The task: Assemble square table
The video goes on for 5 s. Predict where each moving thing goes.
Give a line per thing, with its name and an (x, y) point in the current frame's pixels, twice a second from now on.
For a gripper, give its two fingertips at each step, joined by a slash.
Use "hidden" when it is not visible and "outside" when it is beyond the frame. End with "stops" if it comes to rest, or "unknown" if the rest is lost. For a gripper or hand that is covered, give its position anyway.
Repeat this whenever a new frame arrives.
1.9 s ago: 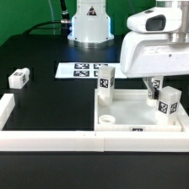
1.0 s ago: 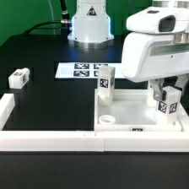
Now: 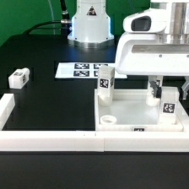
white square tabletop: (136, 113) (137, 113) (137, 113) (137, 113) (137, 113) (136, 113) (136, 113) (135, 113) (135, 113) (133, 112) (128, 110)
white tagged table leg: (169, 107) (168, 106) (168, 106) (169, 106) (169, 106) (168, 107) (168, 107) (167, 107) (166, 107) (164, 107) (156, 107)
white tagged table leg: (106, 83) (107, 83) (107, 83) (107, 83) (107, 83) (107, 83) (107, 82) (107, 82) (107, 82) (108, 81) (108, 79)
gripper: (161, 97)/(178, 97) (162, 96)/(178, 98) (156, 95)/(184, 100) (154, 96)/(187, 96) (154, 98)/(183, 94) (159, 100)/(177, 93) (164, 98)/(173, 95) (161, 98)/(174, 96) (159, 97)/(175, 97) (157, 96)/(174, 98) (148, 95)/(167, 99)

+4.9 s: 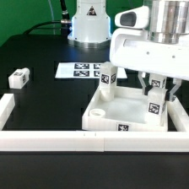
gripper: (150, 95)/(165, 99) (145, 90)/(179, 96) (139, 75)/(174, 80) (139, 76)/(174, 80) (92, 58)/(124, 60) (74, 58)/(105, 60) (37, 54)/(64, 56) (11, 55)/(38, 58) outside/(23, 60) outside/(26, 63) (1, 68)/(27, 67)

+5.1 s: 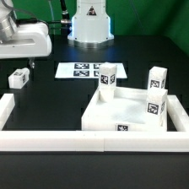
white tagged table leg: (19, 78) (19, 78) (19, 78) (19, 78) (26, 72) (35, 65) (43, 58) (43, 58) (53, 59) (58, 65) (60, 72)
gripper: (2, 69)/(27, 67) (5, 71)/(29, 70) (6, 78)/(30, 78) (5, 80)/(30, 80) (12, 82)/(23, 81) (15, 80)/(26, 80) (36, 59)/(48, 59) (31, 62)/(43, 62) (49, 60)/(63, 60) (44, 64)/(57, 64) (50, 67)/(65, 69)

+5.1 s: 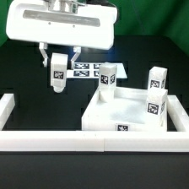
white tagged table leg: (59, 72) (68, 77) (77, 66) (87, 73) (88, 75) (91, 84) (98, 91) (91, 92) (96, 85) (92, 87) (91, 89)
gripper: (51, 67)/(66, 69) (62, 72)/(76, 74) (68, 61)/(84, 61) (74, 68)/(90, 68) (79, 69)/(95, 69) (81, 80)/(98, 80) (89, 86)/(105, 86) (87, 87)/(103, 87) (88, 81)/(104, 79) (77, 81)/(94, 81) (84, 82)/(100, 82)

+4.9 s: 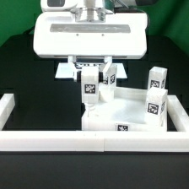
white tagged table leg: (90, 88) (96, 93) (98, 98) (97, 99) (96, 100) stops
white tagged table leg: (107, 79) (107, 79) (108, 79) (104, 79) (101, 80) stops
white tagged table leg: (157, 84) (157, 84) (157, 83) (153, 82) (149, 82) stops
gripper: (82, 82)/(98, 82) (87, 87)/(103, 87) (90, 92)/(105, 92) (89, 94)/(104, 95) (89, 96)/(105, 96) (80, 96)/(114, 97) (77, 85)/(112, 87) (83, 87)/(118, 86) (89, 92)/(123, 87) (86, 92)/(121, 88) (78, 91)/(112, 89)

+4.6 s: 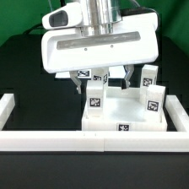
white square tabletop: (124, 110) (124, 110) (124, 110) (123, 110) (122, 110) (126, 111) (133, 111) (137, 111) stops
white tagged table leg: (154, 104) (154, 104) (154, 104) (153, 105) (153, 105) (156, 105) (163, 106) (168, 104) stops
white tagged table leg: (95, 100) (95, 100) (95, 100) (94, 100) (93, 100) (94, 99) (101, 99) (110, 100) stops
white tagged table leg: (100, 80) (100, 80) (100, 80) (99, 80) (99, 79) (102, 80) (107, 81) stops
white tagged table leg: (149, 82) (149, 82) (149, 82) (148, 82) (148, 82) (152, 82) (156, 83) stops
gripper: (86, 92)/(120, 88) (77, 91)/(112, 90) (75, 91)/(109, 89) (77, 92)/(106, 90) (84, 91)/(99, 91) (87, 91)/(101, 92) (95, 90)/(105, 93) (111, 90)/(115, 94) (112, 88)/(116, 96) (102, 89)/(124, 95) (95, 92)/(127, 94)

